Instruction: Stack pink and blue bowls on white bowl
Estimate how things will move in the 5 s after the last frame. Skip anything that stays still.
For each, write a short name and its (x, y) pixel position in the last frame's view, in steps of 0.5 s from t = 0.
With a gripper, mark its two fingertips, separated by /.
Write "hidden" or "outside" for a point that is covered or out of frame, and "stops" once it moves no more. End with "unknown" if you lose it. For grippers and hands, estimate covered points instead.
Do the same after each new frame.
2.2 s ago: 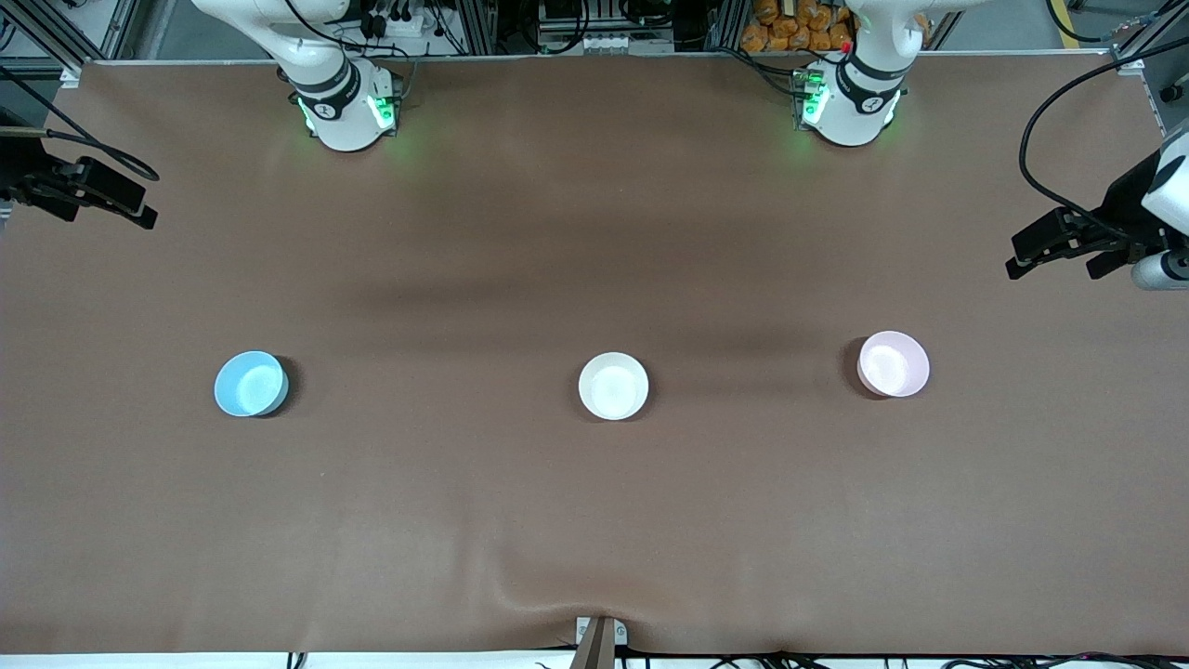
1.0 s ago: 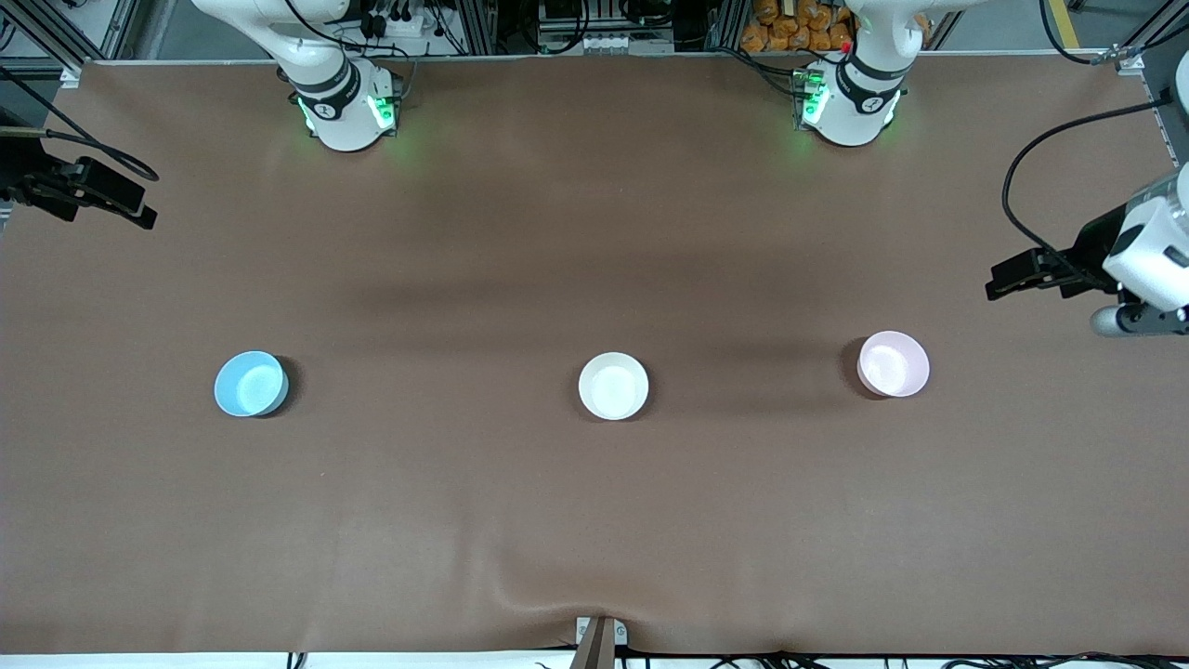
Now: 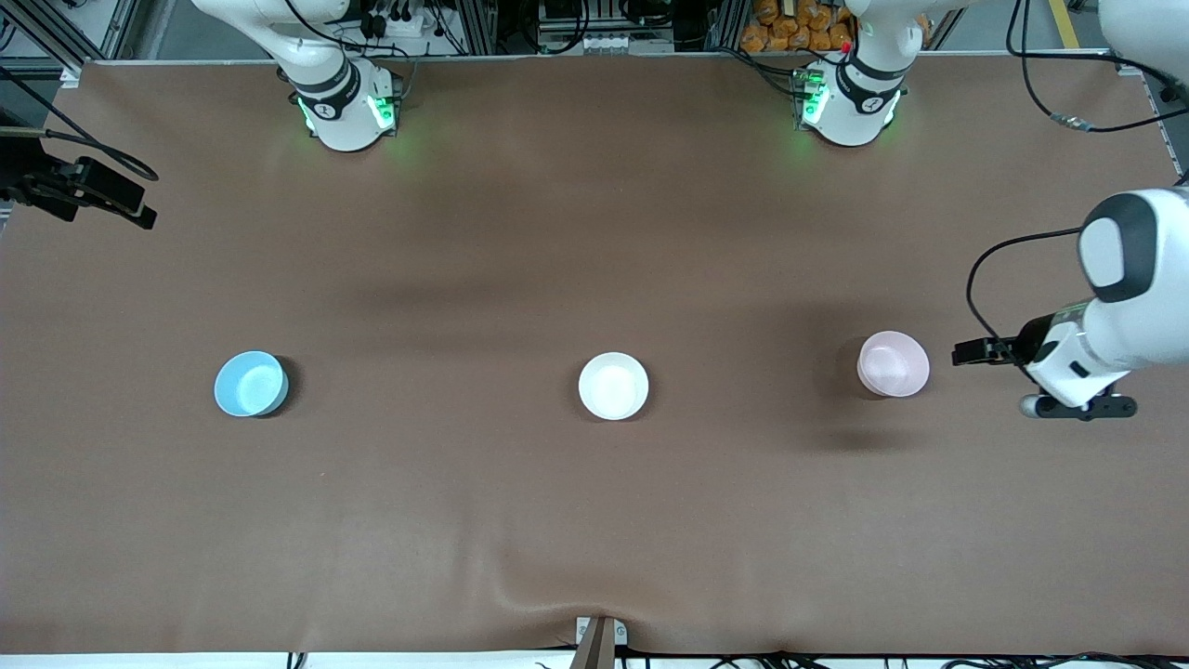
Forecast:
pink bowl: (894, 364) (894, 364) (894, 364) (894, 364) (891, 368) (886, 377) (849, 394) (759, 394) (675, 391) (629, 391) (621, 391)
robot's left gripper: (957, 360)/(1012, 359) (934, 371)/(985, 371) (913, 384)/(961, 385) (909, 383)/(947, 384) (909, 378)/(932, 379) (916, 383)/(917, 383) (882, 400)/(884, 400) (783, 396)/(784, 396) (700, 390)/(702, 390) (645, 385)/(646, 385) (649, 395)/(651, 395)
robot's right gripper: (78, 214)/(150, 221) (75, 217)/(147, 224) (61, 237)/(135, 244) (64, 265)/(133, 274) (84, 283)/(151, 292) (85, 294)/(150, 304) (96, 313)/(159, 325) (104, 320)/(164, 334) (117, 335)/(171, 351) (156, 362)/(206, 377) (169, 385)/(217, 394)

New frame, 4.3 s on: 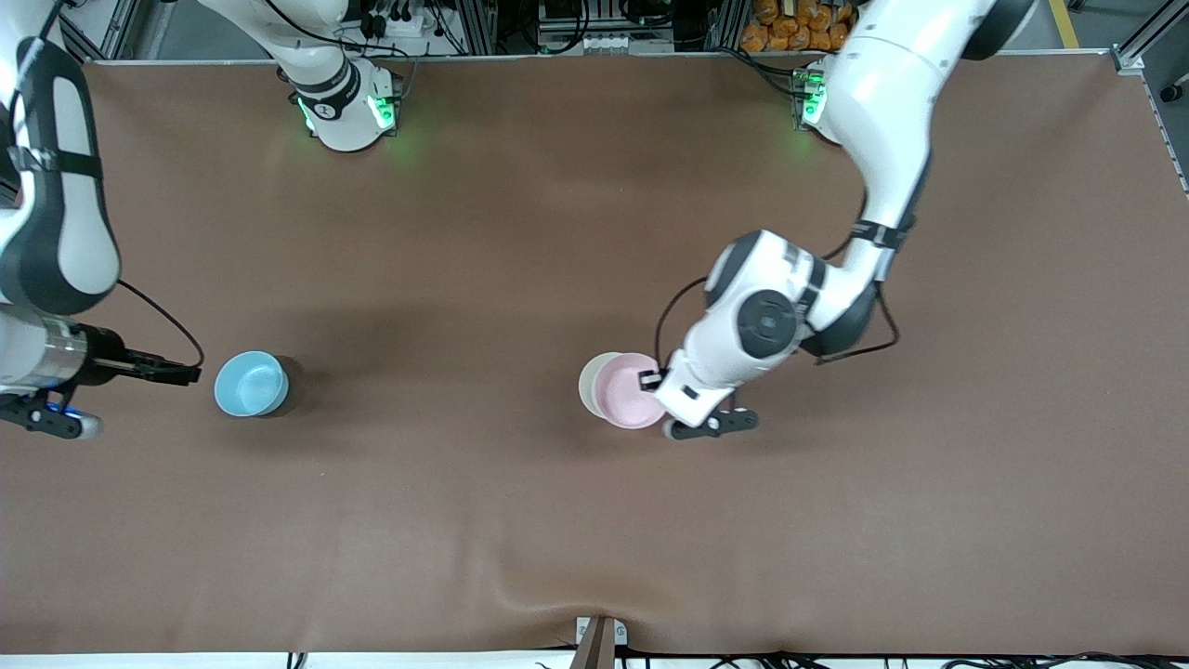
blue bowl: (251, 383) (251, 383) (251, 383) (252, 383) (253, 383) (261, 385) (280, 389) (372, 391) (463, 393) (554, 396) (577, 392)
robot's left gripper: (661, 387)/(663, 387) (647, 393)/(648, 392) (645, 391)/(647, 391) (646, 385)/(648, 385) (643, 376)/(644, 376) (639, 379)/(656, 376) (624, 383)/(675, 375) (698, 399)/(752, 384) (814, 403)/(875, 386) (952, 372)/(1018, 361) (974, 276)/(1044, 267)
robot's right gripper: (144, 359)/(196, 374) (163, 376)/(212, 386) (202, 384)/(246, 393) (213, 383)/(247, 390) (217, 382)/(243, 388) (221, 381)/(226, 382) (248, 383)/(248, 383) (331, 371)/(332, 372) (443, 367)/(444, 368) (540, 371)/(540, 372) (586, 358)/(587, 358)

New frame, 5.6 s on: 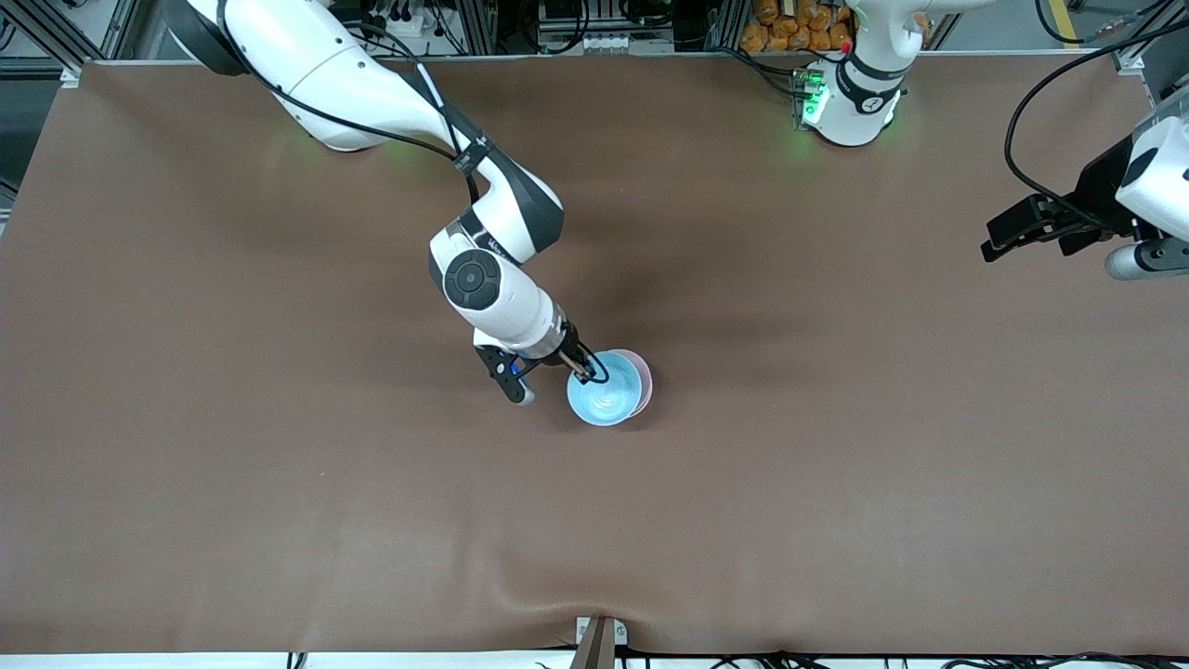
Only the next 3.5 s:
robot's right gripper: (585, 364)/(586, 365) (592, 364)/(592, 364) (590, 358)/(591, 359) (590, 354)/(595, 360) (568, 355)/(594, 388) (398, 374)/(439, 408) (241, 356)/(295, 375) (118, 289)/(188, 291)

